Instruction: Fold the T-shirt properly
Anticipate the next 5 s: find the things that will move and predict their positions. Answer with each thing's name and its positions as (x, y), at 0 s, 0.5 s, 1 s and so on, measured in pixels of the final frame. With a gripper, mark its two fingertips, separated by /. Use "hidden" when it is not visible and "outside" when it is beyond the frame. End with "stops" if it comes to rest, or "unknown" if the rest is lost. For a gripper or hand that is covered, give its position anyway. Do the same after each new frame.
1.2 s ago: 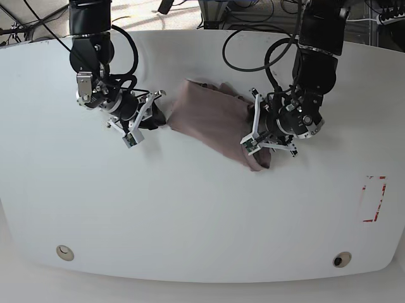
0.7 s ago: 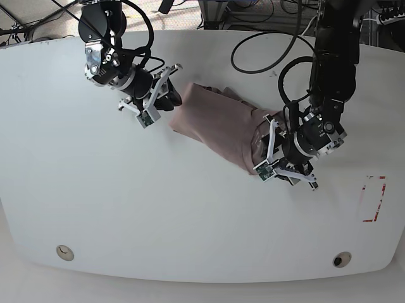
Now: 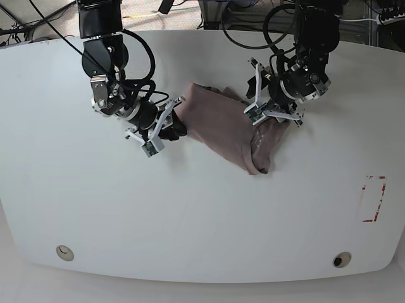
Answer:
folded mauve T-shirt: (230, 125) (249, 118) (268, 112) (275, 109) (282, 111) (323, 120) (387, 117) (400, 117) stops
robot's left gripper: (258, 113)/(248, 101) (316, 141)/(304, 131) (296, 147)/(282, 139) (293, 149)/(269, 146) (287, 130)/(264, 129) (334, 150)/(314, 140) (403, 137)/(386, 128) outside/(387, 159) (337, 168)/(314, 160) (313, 105)/(288, 96) (307, 50)/(283, 42)
robot's right gripper: (181, 140)/(175, 143) (225, 97)/(219, 101) (243, 91)/(237, 96) (207, 116)/(201, 120) (184, 125)/(178, 128) (176, 123)/(170, 126) (178, 122)/(172, 125) (174, 126)/(168, 129) (160, 135)/(153, 139) (139, 96)/(132, 99) (137, 38)/(130, 40)

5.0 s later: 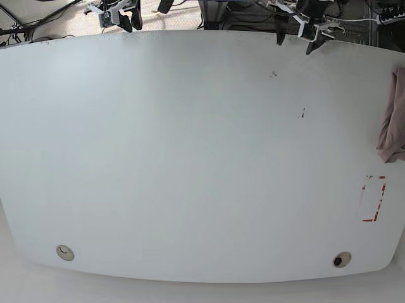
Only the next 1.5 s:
robot's left gripper: (307, 50)/(283, 42) (296, 9)/(276, 3) (289, 7)/(272, 5) (290, 6)/(273, 4)
robot's right gripper: (137, 38)/(130, 40) outside outside outside

